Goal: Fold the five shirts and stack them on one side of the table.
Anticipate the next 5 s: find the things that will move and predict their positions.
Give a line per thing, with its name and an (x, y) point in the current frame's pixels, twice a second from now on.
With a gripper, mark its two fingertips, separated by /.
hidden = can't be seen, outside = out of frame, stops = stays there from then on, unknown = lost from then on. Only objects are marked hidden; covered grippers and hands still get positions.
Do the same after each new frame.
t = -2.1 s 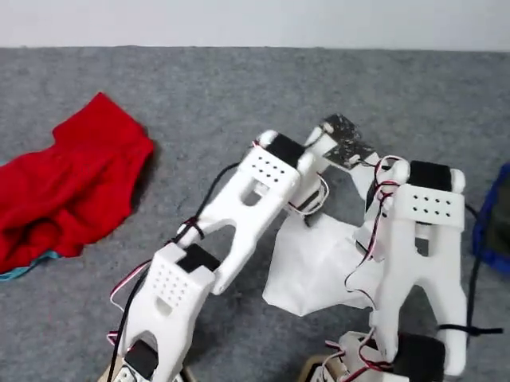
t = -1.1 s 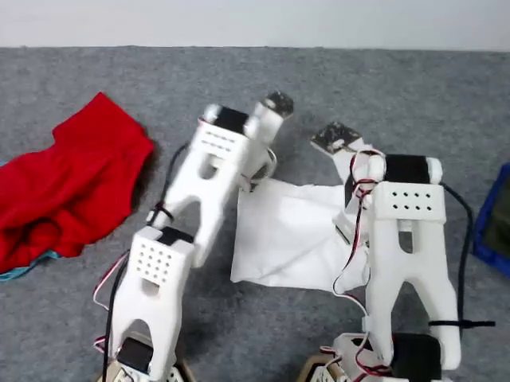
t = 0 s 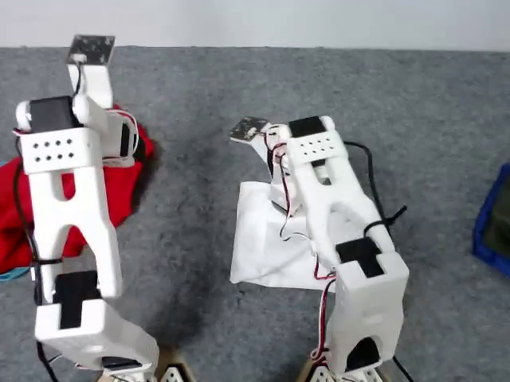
white shirt: (300, 237) (300, 237) (298, 240) (295, 252) (295, 252) (294, 249) (296, 247) (298, 237) (339, 204) (474, 188) (505, 190)
left gripper: (116, 158)/(143, 155) (116, 159)/(144, 158) (116, 159)/(144, 158) (116, 159)/(145, 159) (116, 159)/(145, 159) (143, 166)/(172, 167) (149, 166)/(178, 169) (147, 166)/(175, 169) (136, 174)/(165, 175) (117, 209)/(147, 209) (113, 217)/(143, 217)
right gripper: (287, 215)/(293, 218) (291, 215)/(297, 218) (317, 253)/(325, 257) (344, 296)/(351, 301) (351, 267)/(359, 275) (328, 239)/(339, 257) (326, 229)/(334, 252) (327, 228)/(333, 237) (341, 191)/(346, 197) outside outside

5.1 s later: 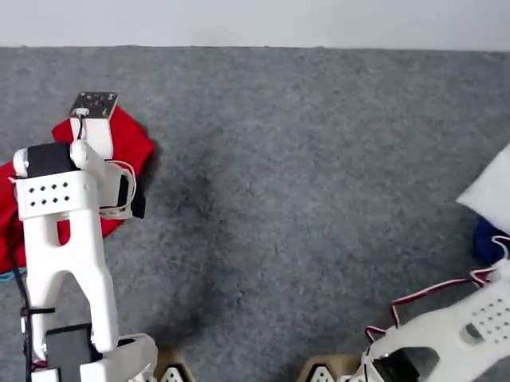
red shirt: (68, 191) (68, 191) (68, 191) (76, 193) (116, 202) (155, 211) (261, 252) (247, 245) (247, 245) (255, 226) (313, 221)
left gripper: (113, 217)/(143, 217) (113, 225)/(145, 226) (98, 221)/(129, 218) (58, 207)/(85, 196) (117, 199)/(134, 195) (175, 191)/(182, 193) (190, 195)/(206, 192) (57, 213)/(96, 203) (45, 237)/(87, 229) (49, 241)/(92, 237) (49, 241)/(92, 237)
right gripper: outside outside outside (388, 161)/(397, 180) (385, 190)/(391, 211) (382, 219)/(385, 242) (348, 231)/(355, 250) (257, 267)/(275, 280) (251, 293)/(267, 299) (292, 231)/(298, 236) (367, 212)/(372, 224)

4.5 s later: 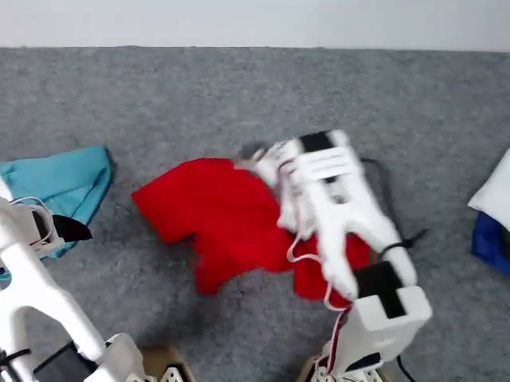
red shirt: (255, 226) (313, 221) (324, 220) (324, 223) (323, 223) (322, 220) (321, 217) (346, 212) (364, 209) stops
left gripper: (49, 241)/(92, 237) (49, 241)/(92, 237) (49, 242)/(93, 239) (49, 243)/(93, 240) (53, 244)/(97, 241) (78, 248)/(123, 248) (106, 253)/(147, 257) (116, 257)/(151, 264) (195, 249)/(228, 258) (281, 245)/(309, 256) (303, 247)/(321, 256)
right gripper: (292, 231)/(298, 236) (367, 212)/(372, 224) (324, 201)/(335, 215) (305, 213)/(318, 230) (302, 221)/(313, 236) (290, 211)/(296, 217) (273, 181)/(279, 186) (379, 161)/(382, 173) (445, 159)/(449, 177) (458, 167)/(462, 189) (481, 179)/(484, 205)

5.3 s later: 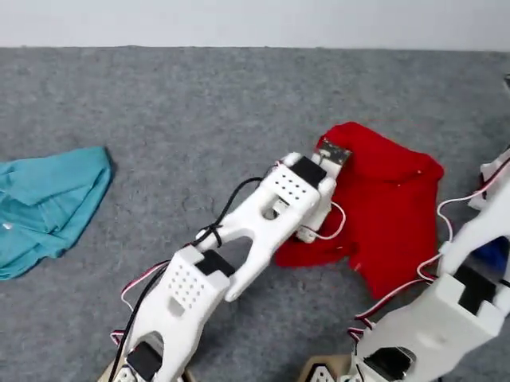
red shirt: (364, 207) (306, 185) (247, 163) (251, 167) (241, 171) (203, 167) (205, 167) (205, 167) (205, 167) (211, 169) (235, 169)
left gripper: (304, 239)/(312, 242) (260, 181)/(274, 183) (215, 123)/(236, 124) (227, 213)/(265, 225) (226, 222)/(233, 224) (151, 183)/(159, 185) (146, 175)/(178, 176) (109, 209)/(145, 205) (94, 233)/(129, 226) (96, 244)/(129, 236) (124, 259)/(154, 259)
right gripper: (481, 179)/(484, 205) (478, 187)/(480, 213) (475, 195)/(477, 221) (475, 195)/(477, 221) (470, 193)/(471, 220) (405, 199)/(407, 228) (328, 181)/(340, 204) (255, 176)/(273, 193) (225, 174)/(242, 184) (258, 166)/(265, 170) (344, 153)/(349, 158)

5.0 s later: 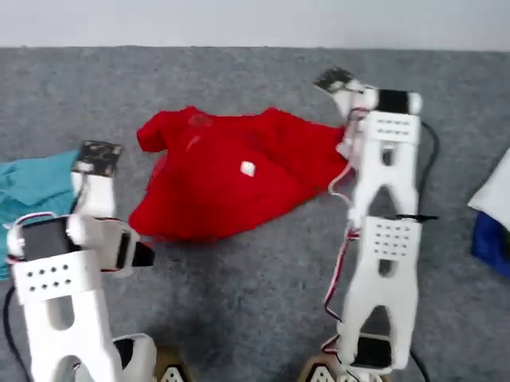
red shirt: (235, 169) (267, 207) (277, 219) (277, 219) (275, 219) (296, 216) (332, 212) (347, 211) stops
left gripper: (124, 259)/(154, 259) (171, 247)/(191, 248) (187, 244)/(204, 245) (187, 251)/(202, 252) (158, 244)/(167, 244) (142, 243)/(154, 242) (135, 246)/(158, 244) (198, 218)/(226, 220) (295, 188)/(319, 194) (296, 197)/(310, 200) (289, 203)/(298, 203)
right gripper: (344, 153)/(349, 158) (372, 245)/(377, 253) (368, 269)/(375, 275) (331, 187)/(347, 204) (313, 180)/(323, 190) (342, 183)/(349, 191) (402, 193)/(407, 201) (413, 170)/(421, 185) (424, 180)/(431, 203) (441, 191)/(448, 216) (442, 191)/(450, 216)

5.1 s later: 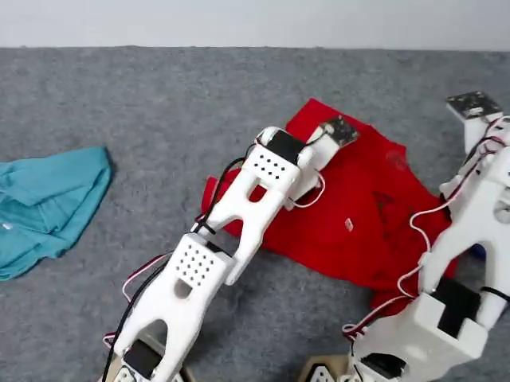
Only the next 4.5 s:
red shirt: (347, 211) (347, 211) (345, 211) (332, 217) (304, 229) (284, 234) (279, 237) stops
left gripper: (288, 204)/(296, 204) (284, 208)/(299, 212) (265, 216)/(278, 224) (222, 229)/(229, 232) (156, 271)/(163, 273) (129, 286)/(142, 287) (152, 267)/(175, 269) (183, 234)/(206, 244) (188, 239)/(207, 251) (194, 242)/(204, 248)
right gripper: (442, 191)/(449, 216) (442, 191)/(449, 216) (442, 191)/(449, 216) (442, 191)/(449, 218) (442, 191)/(449, 220) (440, 191)/(447, 219) (430, 191)/(436, 219) (419, 192)/(425, 221) (421, 196)/(427, 226) (422, 197)/(428, 228)

